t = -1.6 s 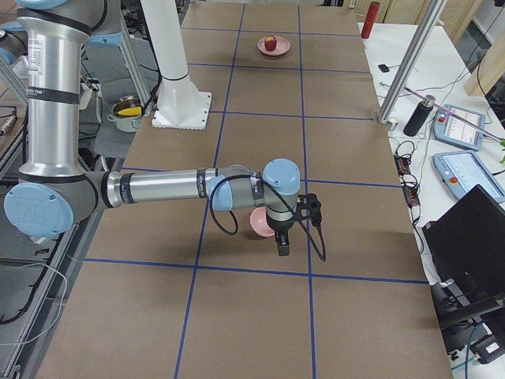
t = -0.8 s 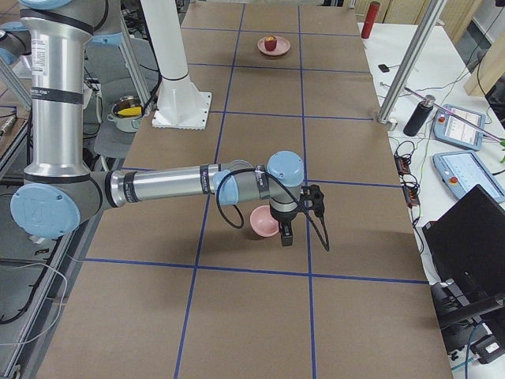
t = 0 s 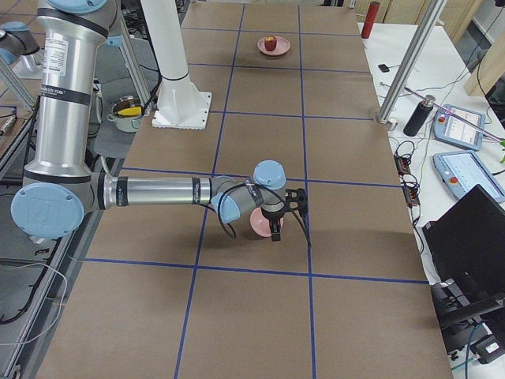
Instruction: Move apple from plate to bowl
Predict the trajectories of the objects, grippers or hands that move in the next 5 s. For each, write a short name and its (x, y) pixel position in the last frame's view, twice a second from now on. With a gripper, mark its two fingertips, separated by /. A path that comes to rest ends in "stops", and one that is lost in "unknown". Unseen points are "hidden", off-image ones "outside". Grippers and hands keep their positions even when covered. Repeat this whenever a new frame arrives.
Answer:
pink bowl: (265, 221) (265, 221) (266, 222) (273, 206) (282, 177) (278, 148) (273, 119) (271, 106) stops
robot's right gripper: (275, 215)/(277, 238) (271, 221)/(273, 242) (268, 228)/(269, 242) (269, 228)/(269, 228) (288, 185)/(288, 186) (291, 146)/(291, 147) (276, 120)/(275, 120) (268, 113)/(268, 114) stops

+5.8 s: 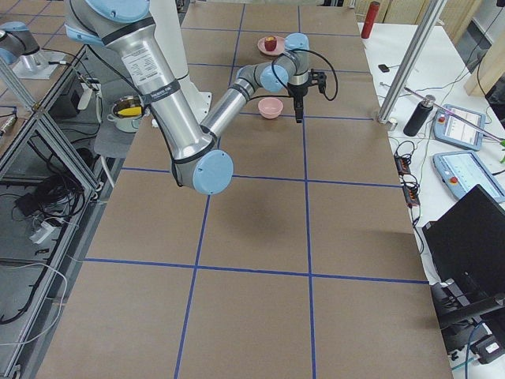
red-yellow apple: (270, 43) (270, 43) (270, 43) (270, 43) (270, 43) (270, 43) (270, 43) (270, 43) (270, 40) (274, 46) (277, 63)
robot's left gripper: outside outside/(295, 1) (293, 16)/(289, 23) (283, 29)/(279, 37) (278, 34)/(273, 42) (276, 36)/(271, 44) (275, 40)/(271, 47) (275, 43)/(271, 50) (274, 42)/(271, 47) (284, 40)/(281, 46) (281, 63)/(281, 71)
robot's right gripper: (297, 107)/(298, 123) (307, 152)/(314, 171) (280, 216)/(289, 240) (264, 230)/(270, 256) stops

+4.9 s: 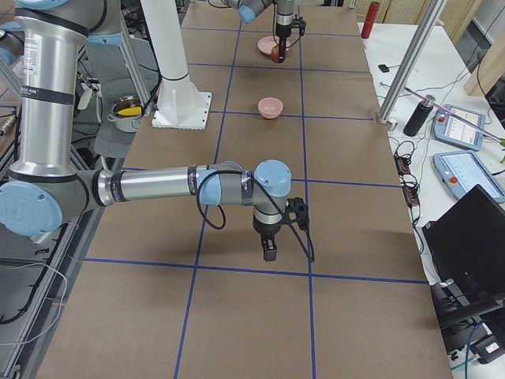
red-yellow apple: (278, 54) (276, 83) (272, 100) (270, 102) (268, 102) (268, 103) stops
robot's left gripper: (283, 53)/(282, 61) (280, 82)/(281, 92) (277, 101)/(277, 110) (274, 98)/(274, 108) (272, 100)/(272, 109) (271, 101)/(271, 111) (272, 100)/(272, 111) (278, 84)/(277, 95) (290, 45)/(286, 55) (299, 6)/(294, 15) outside

